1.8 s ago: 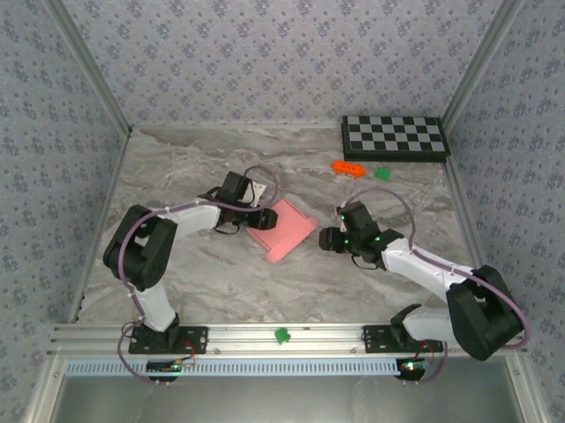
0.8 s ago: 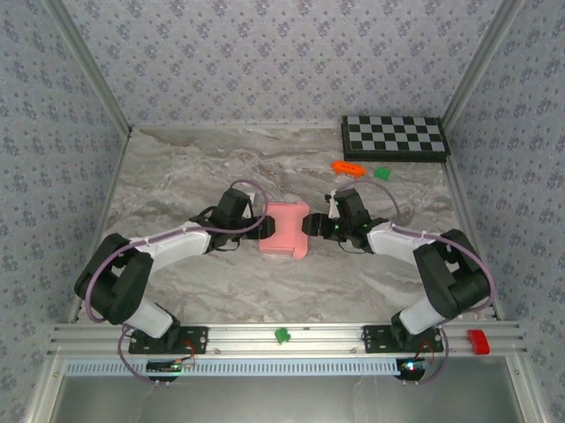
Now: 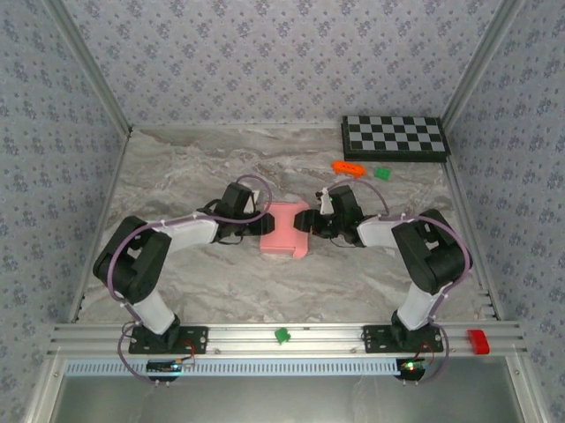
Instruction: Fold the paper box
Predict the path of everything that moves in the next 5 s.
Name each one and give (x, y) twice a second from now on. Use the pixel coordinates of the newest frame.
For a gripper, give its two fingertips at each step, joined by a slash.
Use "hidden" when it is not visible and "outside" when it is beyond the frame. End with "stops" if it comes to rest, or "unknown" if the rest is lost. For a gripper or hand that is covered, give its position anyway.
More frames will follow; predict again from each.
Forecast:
pink paper box: (284, 229) (283, 226) (290, 219) (290, 216) (293, 218) (294, 217) (296, 217) (292, 217) stops
robot's left gripper: (262, 225)/(272, 224) (264, 221)/(273, 220) (270, 219)/(280, 217) (272, 218)/(282, 216) (272, 224)/(282, 221) (270, 217)/(280, 214) (277, 204)/(286, 202) (273, 202)/(284, 200) (268, 188)/(291, 192) (282, 199)/(303, 208) (284, 205)/(297, 212)
robot's right gripper: (294, 222)/(304, 226) (295, 220)/(303, 223) (295, 210)/(303, 213) (292, 205)/(301, 207) (283, 205)/(292, 207) (302, 197)/(314, 198) (314, 229)/(322, 230) (299, 231)/(307, 232) (321, 220)/(331, 222) (341, 229)/(352, 231) (341, 229)/(352, 231)

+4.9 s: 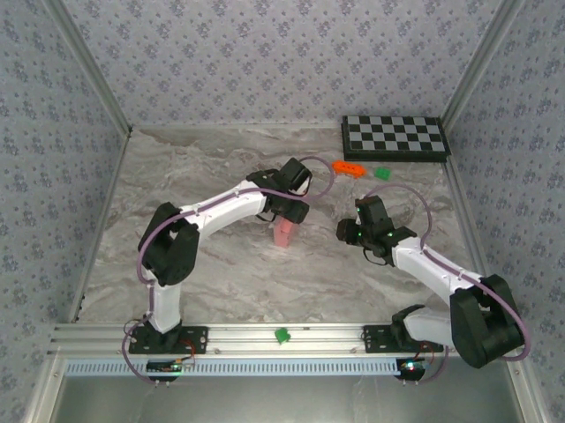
robot's left gripper: (284, 205)/(298, 213) (283, 205)/(294, 215) (278, 206)/(284, 217) (284, 210)/(284, 224) (287, 203)/(287, 221) (286, 190)/(288, 215) (233, 168)/(256, 183) (231, 199)/(252, 206) (243, 208)/(258, 212) (249, 211)/(258, 213) (248, 210)/(258, 213)
robot's right gripper: (341, 229)/(352, 231) (342, 229)/(353, 231) (343, 229)/(354, 231) (344, 229)/(355, 232) (344, 231)/(356, 233) (341, 225)/(357, 226) (329, 207)/(345, 205) (314, 210)/(327, 207) (311, 210)/(321, 207) (310, 209)/(317, 208) (307, 207)/(316, 205)

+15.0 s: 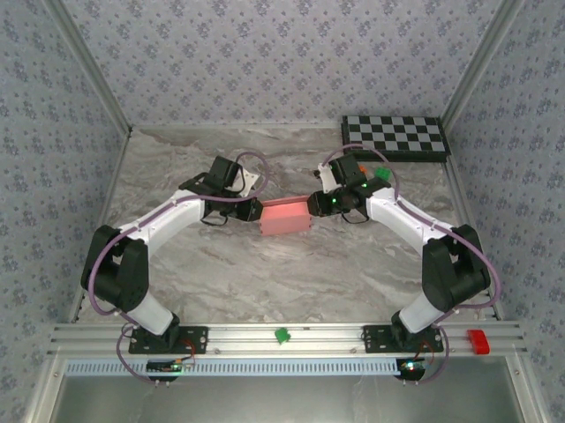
robot's right gripper: (310, 208)/(316, 207) (311, 208)/(314, 207) (311, 209)/(312, 208) (308, 207)/(318, 205) (303, 186)/(316, 185) (302, 193)/(315, 192) (302, 199)/(315, 198) (302, 199)/(315, 199) (302, 200)/(315, 199) (301, 203)/(314, 202) (301, 207)/(314, 205)

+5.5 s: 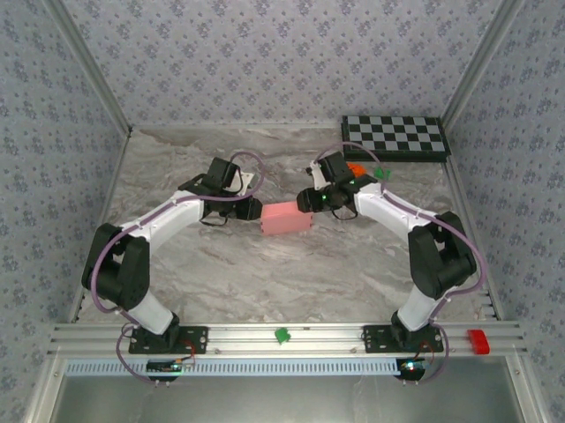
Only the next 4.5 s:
pink paper box: (286, 218) (286, 216) (286, 216) (286, 216) (279, 208) (269, 193) (258, 179) (257, 184) (257, 187) (255, 194)
robot's left gripper: (252, 211)/(259, 212) (249, 195)/(262, 198) (268, 189)/(284, 205) (279, 200)/(288, 219) (279, 205)/(286, 219) (277, 201)/(282, 212) (250, 179)/(257, 189) (247, 178)/(254, 191) (251, 181)/(263, 201) (242, 170)/(264, 191)
robot's right gripper: (301, 205)/(312, 203) (302, 192)/(316, 190) (333, 212)/(348, 212) (343, 223)/(359, 223) (344, 224)/(359, 225) (343, 224)/(359, 225) (344, 226)/(359, 227) (344, 228)/(360, 230) (345, 230)/(361, 231) (351, 228)/(367, 231)

